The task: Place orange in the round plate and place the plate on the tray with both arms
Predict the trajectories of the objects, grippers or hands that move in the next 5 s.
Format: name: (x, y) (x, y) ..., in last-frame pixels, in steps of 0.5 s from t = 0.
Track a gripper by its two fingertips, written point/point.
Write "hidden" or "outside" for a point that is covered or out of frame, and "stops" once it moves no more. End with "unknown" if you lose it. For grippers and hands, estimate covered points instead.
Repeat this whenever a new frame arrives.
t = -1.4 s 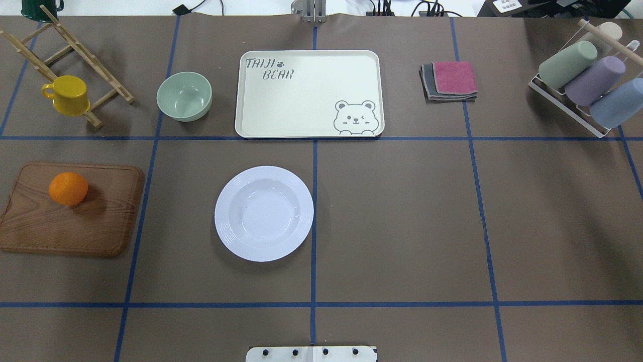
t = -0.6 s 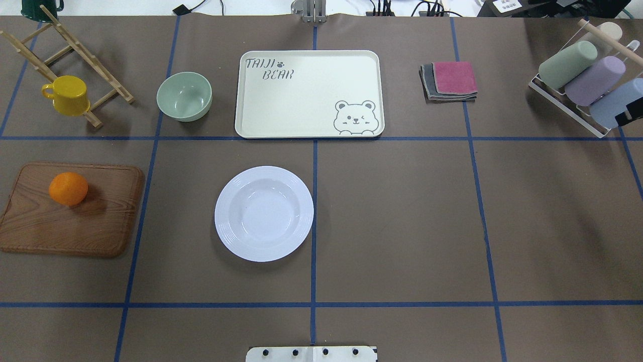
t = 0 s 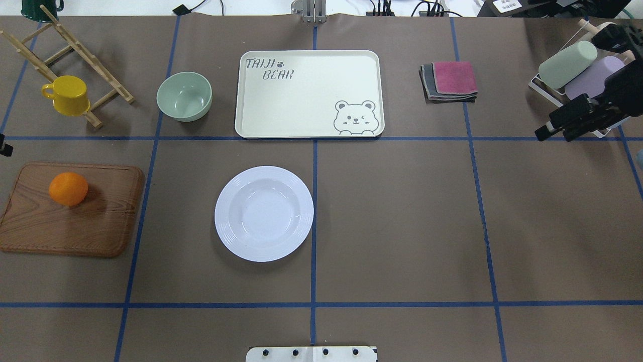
orange: (68, 188) (68, 188) (68, 188) (68, 188) (68, 188) (68, 188) (72, 186) (86, 178) (156, 169) (217, 179) (258, 195)
robot's left gripper: outside/(8, 152) (4, 162)/(43, 161) (8, 161)/(47, 160) (21, 165)/(60, 163) (36, 171)/(74, 169) (43, 179)/(81, 178) (55, 185)/(90, 183) (73, 178)/(103, 176) (137, 161)/(170, 155) (203, 178)/(237, 169) (213, 187)/(255, 175)
robot's right gripper: (536, 137)/(562, 138) (477, 121)/(504, 127) (425, 128)/(450, 138) (378, 159)/(403, 170) (365, 170)/(389, 181) (359, 175)/(385, 186) (357, 177)/(382, 188) (339, 190)/(364, 199) (316, 195)/(341, 203) (307, 195)/(333, 200) (298, 208)/(324, 212)

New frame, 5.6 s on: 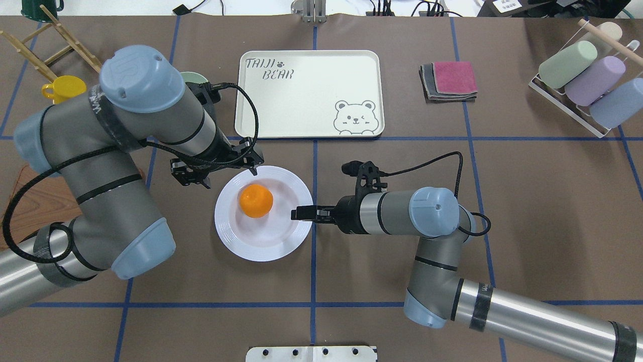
orange: (255, 200) (258, 198) (239, 195) (234, 198) (228, 200) (223, 202) (222, 202) (219, 186) (227, 150) (275, 89) (306, 77)
white round plate: (264, 213) (260, 213) (246, 210) (244, 209) (241, 209) (239, 208) (238, 207) (234, 194) (241, 160) (286, 100) (314, 87)
robot's left gripper: (210, 183)/(252, 172) (200, 177)/(243, 166) (187, 171)/(230, 161) (184, 170)/(227, 160) (183, 167)/(226, 157) (178, 164)/(221, 155) (177, 164)/(220, 154) (174, 162)/(218, 152) (142, 148)/(187, 143) (80, 122)/(125, 125) (47, 110)/(92, 117)
robot's right gripper: (291, 216)/(316, 219) (282, 217)/(305, 219) (281, 215)/(288, 216) (274, 210)/(278, 211) (271, 205)/(274, 206) (274, 206)/(275, 207) (271, 205)/(273, 205) (268, 192)/(269, 192) (280, 154)/(281, 155) (316, 110)/(316, 111) (340, 106)/(341, 107)

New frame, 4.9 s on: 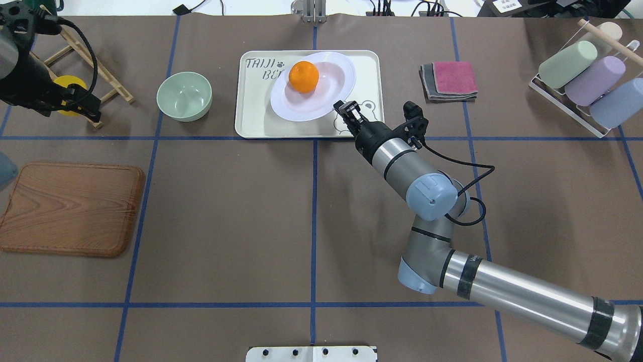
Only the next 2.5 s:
orange: (303, 76) (311, 79) (315, 78) (322, 83) stops
robot's left gripper: (50, 111)/(96, 118) (44, 109)/(90, 116) (42, 108)/(88, 115) (40, 107)/(86, 113) (23, 108)/(69, 117) outside
robot's right gripper: (337, 105)/(338, 106) (337, 105)/(337, 106) (333, 100)/(339, 111) (335, 89)/(357, 113) (388, 100)/(421, 110) (487, 80)/(525, 82)

